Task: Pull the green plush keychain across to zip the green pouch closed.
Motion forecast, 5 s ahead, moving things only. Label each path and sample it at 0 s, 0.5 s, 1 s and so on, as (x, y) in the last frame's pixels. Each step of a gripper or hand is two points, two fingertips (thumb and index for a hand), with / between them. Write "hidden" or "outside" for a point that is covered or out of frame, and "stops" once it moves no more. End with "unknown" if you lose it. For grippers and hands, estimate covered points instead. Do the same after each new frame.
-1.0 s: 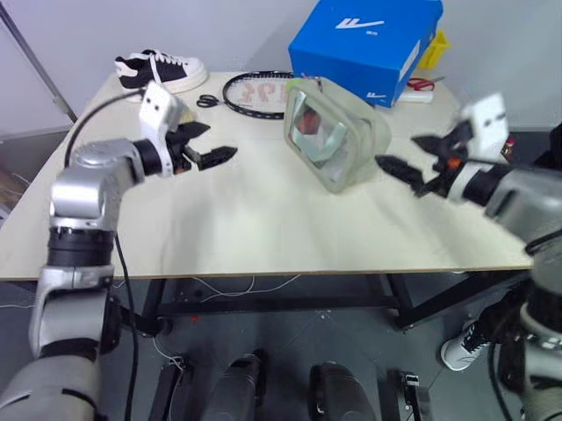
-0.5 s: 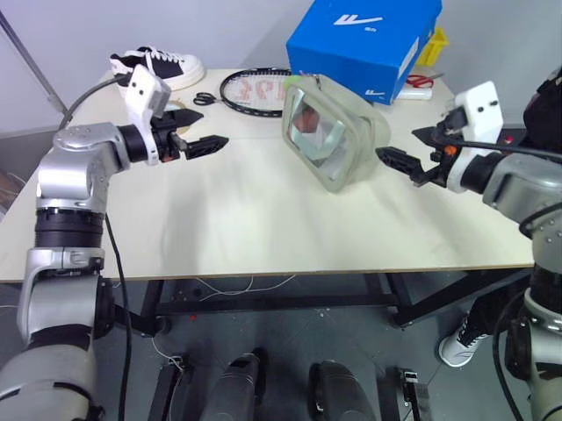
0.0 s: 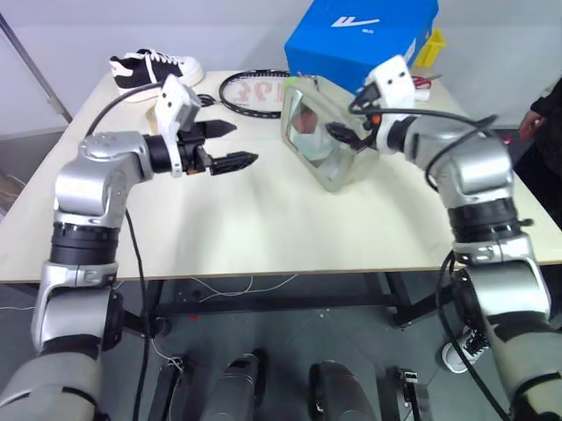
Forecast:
green pouch with clear window: (335, 132) (312, 154) (289, 176) (271, 194) stops
green plush keychain: (291, 84) (257, 116) (224, 147) (197, 173) (198, 173) (196, 165) (191, 143) (202, 116) (227, 157) stops
left gripper: (237, 127)/(259, 156) (218, 130)/(240, 156) (199, 133)/(221, 156) (185, 137)/(207, 157) (171, 140)/(195, 156) (177, 139)/(196, 154) (184, 126)/(192, 135) (203, 104)/(203, 109) (229, 134)/(230, 150) (184, 129)/(197, 168) (200, 155)/(209, 175)
right gripper: (351, 102)/(324, 125) (336, 130)/(316, 150) (321, 159)/(308, 174) (309, 178)/(303, 203) (317, 183)/(314, 202) (320, 188)/(319, 192) (319, 186)/(319, 190) (316, 182)/(317, 186) (315, 179)/(315, 182) stops
human hand: (528, 136)/(522, 140) (527, 141)/(521, 146) (526, 147)/(521, 152) (500, 144)/(501, 156) (500, 145)/(502, 156) (513, 150)/(512, 157) (502, 146)/(503, 154) (485, 138)/(487, 147) (508, 149)/(509, 162) (530, 162)/(528, 172) (508, 151)/(509, 161)

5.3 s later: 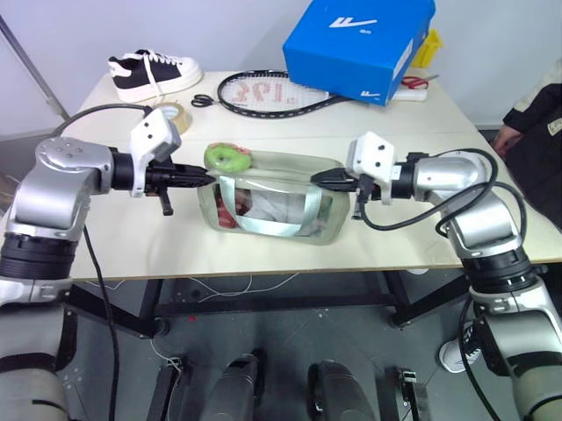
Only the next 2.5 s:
green pouch with clear window: (274, 196) (278, 193) (282, 191) (283, 191) (287, 186) (291, 183)
green plush keychain: (227, 157) (232, 154) (234, 152) (259, 131) (328, 123) (407, 160)
left gripper: (210, 170)/(216, 180) (213, 168)/(220, 177) (217, 167)/(224, 175) (219, 167)/(226, 175) (223, 166)/(229, 174) (227, 164)/(234, 172)
right gripper: (310, 177)/(310, 182) (279, 154)/(274, 175) (241, 130)/(234, 166) (261, 123)/(257, 143) (328, 121)/(325, 130) (407, 156)/(401, 165)
human hand: (494, 144)/(497, 155) (505, 151)/(507, 164) (510, 153)/(510, 167) (508, 151)/(509, 165) (511, 153)/(513, 168) (525, 159)/(524, 171)

